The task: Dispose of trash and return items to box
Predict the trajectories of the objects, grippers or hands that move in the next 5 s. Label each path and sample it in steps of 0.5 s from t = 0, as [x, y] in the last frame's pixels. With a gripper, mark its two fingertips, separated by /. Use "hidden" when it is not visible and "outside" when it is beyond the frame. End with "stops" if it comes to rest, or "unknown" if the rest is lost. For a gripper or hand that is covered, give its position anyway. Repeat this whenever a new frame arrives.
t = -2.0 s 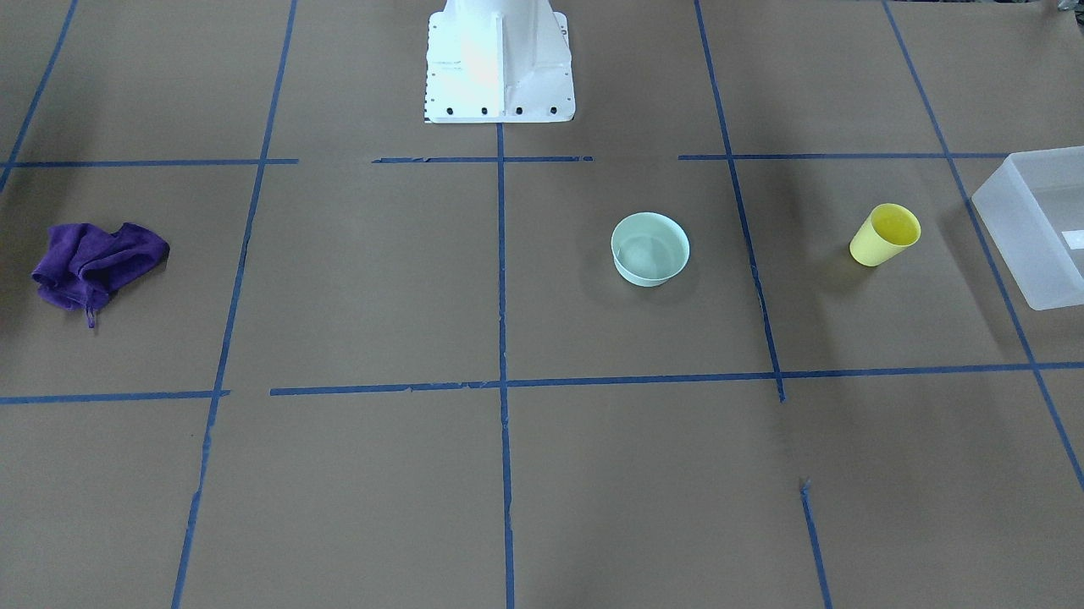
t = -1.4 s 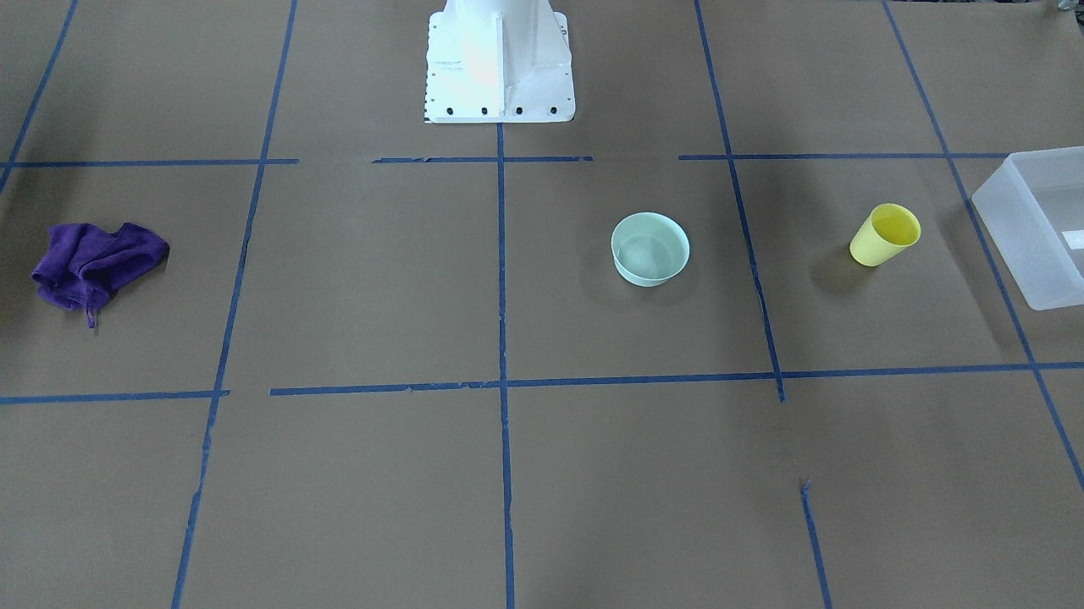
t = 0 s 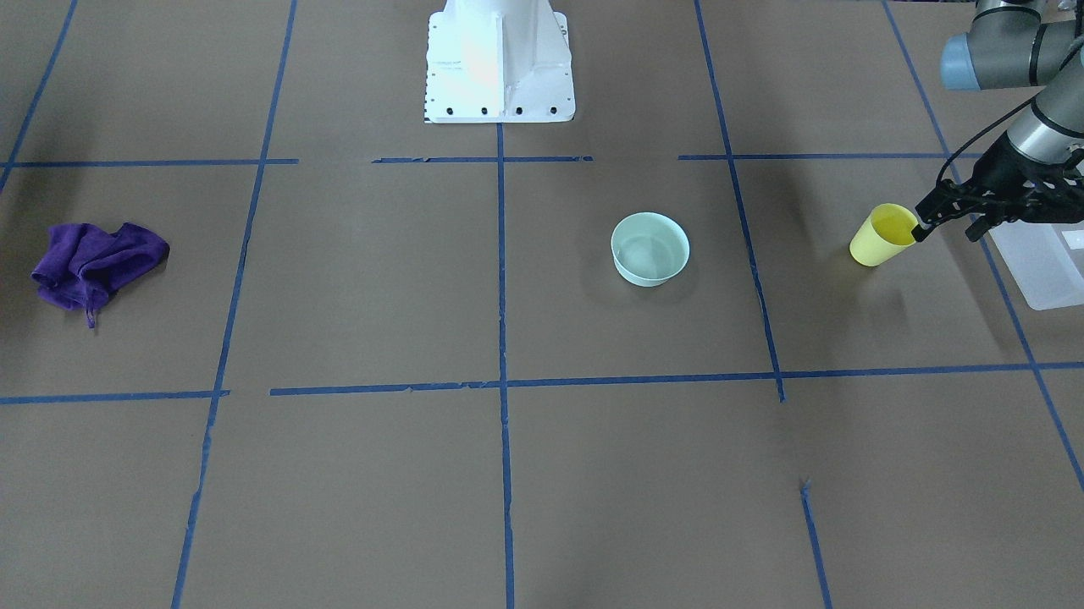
yellow cup: [884, 235] [884, 235] [884, 235] [883, 232] [879, 220] [875, 208] [888, 201] [943, 204] [997, 207] hidden hidden
robot's left gripper: [967, 238]/[917, 238] [942, 241]/[894, 239] [933, 238]/[888, 235] [918, 240]/[891, 239] [895, 237]/[893, 236] [877, 208]/[875, 208] [907, 208]/[905, 208] [950, 209]/[948, 208] [1012, 212]/[1009, 212] outside outside
robot's right gripper: outside outside outside outside outside outside outside [50, 274]/outside [103, 274]/[43, 269] [114, 270]/[56, 265] [99, 271]/[66, 267]

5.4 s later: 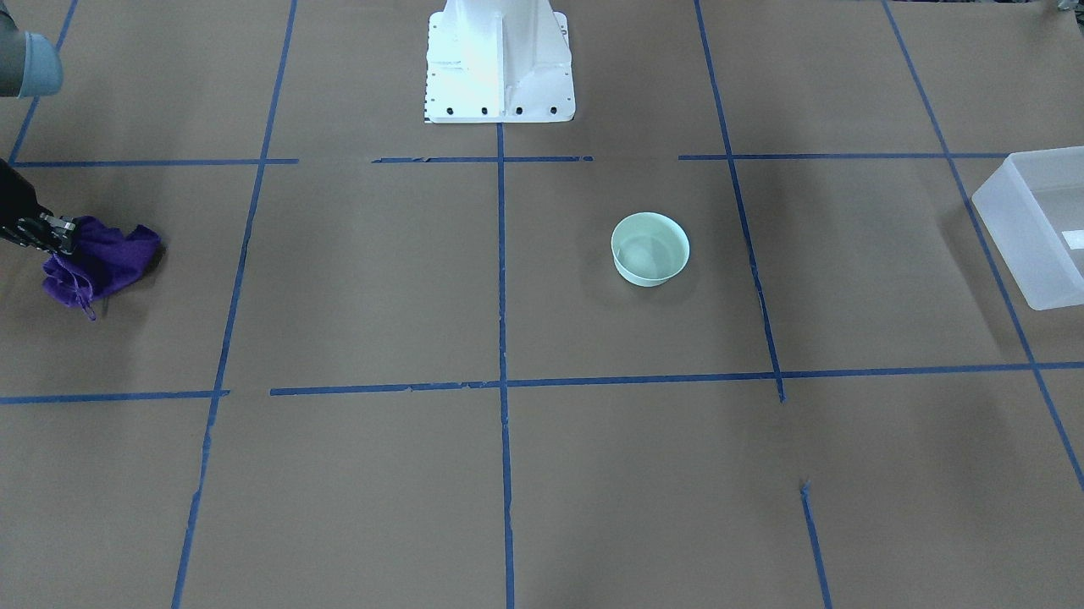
purple cloth: [100, 262] [60, 261] [21, 259] hidden hidden hidden hidden hidden hidden hidden hidden
robot's left gripper: outside outside outside outside outside outside/[1081, 232] outside outside [1004, 221]/[939, 213] [913, 216]/[853, 204] [777, 216]/[722, 212]
robot's right gripper: [78, 260]/[73, 259] [25, 220]/[19, 219] outside outside outside outside outside outside outside outside outside

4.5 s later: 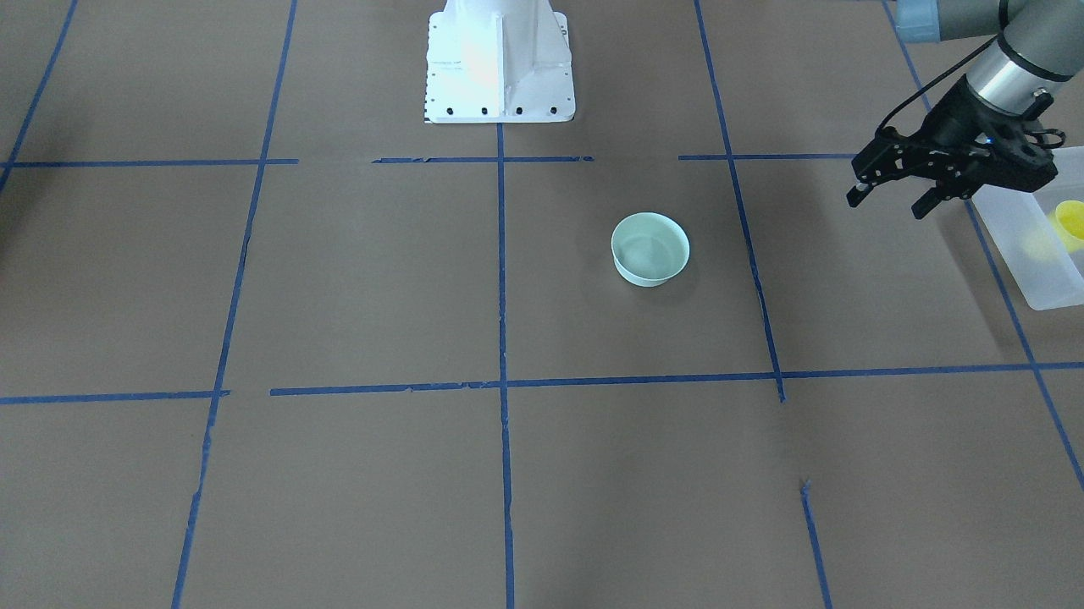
pale green bowl: [650, 249] [650, 249] [650, 249] [650, 249] [652, 243] [653, 238] [732, 238] [873, 243] [1014, 248] hidden hidden
robot's left gripper: [916, 216]/[856, 205] [779, 216]/[724, 211] [708, 233]/[657, 237] [701, 242]/[659, 247] [689, 248]/[671, 250] [683, 234]/[682, 234] [771, 244]/[769, 245] [949, 251]/[947, 251] outside outside outside

